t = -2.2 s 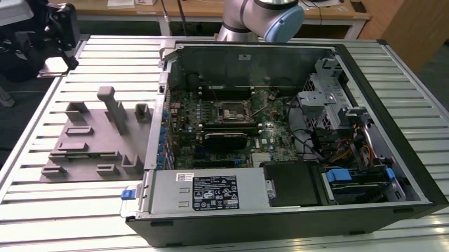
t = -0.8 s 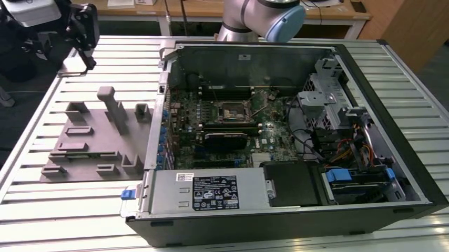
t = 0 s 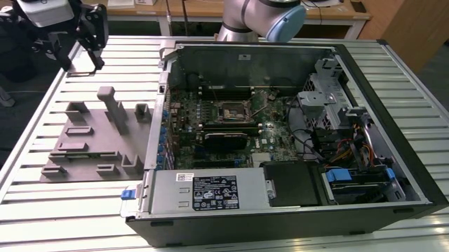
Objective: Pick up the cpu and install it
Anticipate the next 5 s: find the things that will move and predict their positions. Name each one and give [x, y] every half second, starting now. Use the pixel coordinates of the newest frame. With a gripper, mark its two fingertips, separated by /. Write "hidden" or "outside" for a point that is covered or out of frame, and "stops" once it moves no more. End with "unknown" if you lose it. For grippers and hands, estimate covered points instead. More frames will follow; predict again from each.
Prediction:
square silver CPU: [81, 66] [88, 66] [93, 66] [99, 66] [106, 66] [112, 66] [117, 66] [122, 66] [128, 66] [134, 66] [139, 66]
gripper: [100, 67]/[73, 68] [106, 67]/[79, 68] [112, 67]/[85, 68] [118, 67]/[91, 68] [123, 67]/[97, 68] [129, 67]/[103, 68] [134, 67]/[108, 68] [139, 67]/[113, 68] [145, 67]/[119, 68] [150, 67]/[124, 68] [155, 67]/[129, 68]

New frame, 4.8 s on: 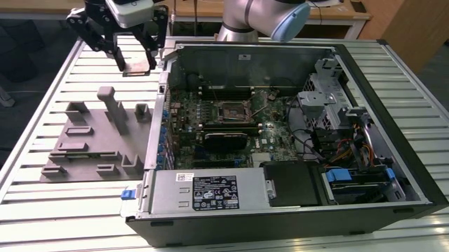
square silver CPU: [137, 66] [143, 66] [149, 66] [155, 66] [161, 66] [168, 66] [175, 65] [182, 65] [188, 65] [195, 65] [202, 65]
gripper: [152, 67]/[127, 68] [158, 67]/[132, 68] [163, 67]/[137, 68] [169, 67]/[144, 68] [176, 67]/[151, 68] [183, 67]/[158, 68] [190, 67]/[164, 68] [196, 67]/[171, 68] [202, 67]/[177, 68] [209, 67]/[184, 68] [215, 67]/[190, 68]

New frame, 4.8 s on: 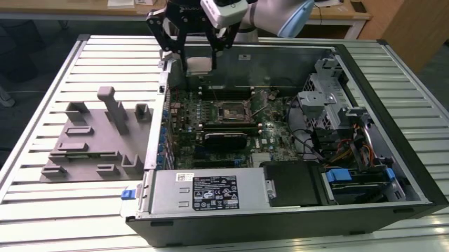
square silver CPU: [199, 65] [205, 65] [211, 65] [218, 66] [222, 68] [226, 71] [228, 74] [230, 78] [231, 81] [233, 84] [234, 88]
gripper: [213, 67]/[188, 68] [218, 67]/[194, 68] [225, 67]/[200, 68] [230, 67]/[206, 69] [235, 69]/[210, 70] [238, 72]/[214, 74] [240, 76]/[216, 77] [241, 80]/[218, 81] [242, 83]/[220, 84] [243, 87]/[221, 88] [245, 90]/[223, 91]

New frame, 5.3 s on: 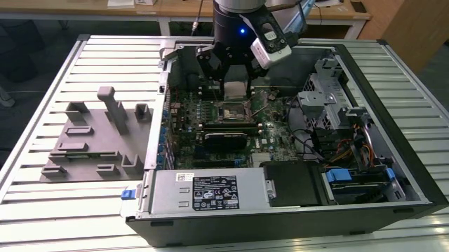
gripper: [246, 91]/[224, 92] [247, 94]/[226, 95] [249, 97]/[228, 98] [250, 99]/[230, 100] [251, 99]/[230, 100] [250, 98]/[230, 99] [249, 97]/[230, 98] [248, 95]/[229, 96] [247, 95]/[228, 95] stops

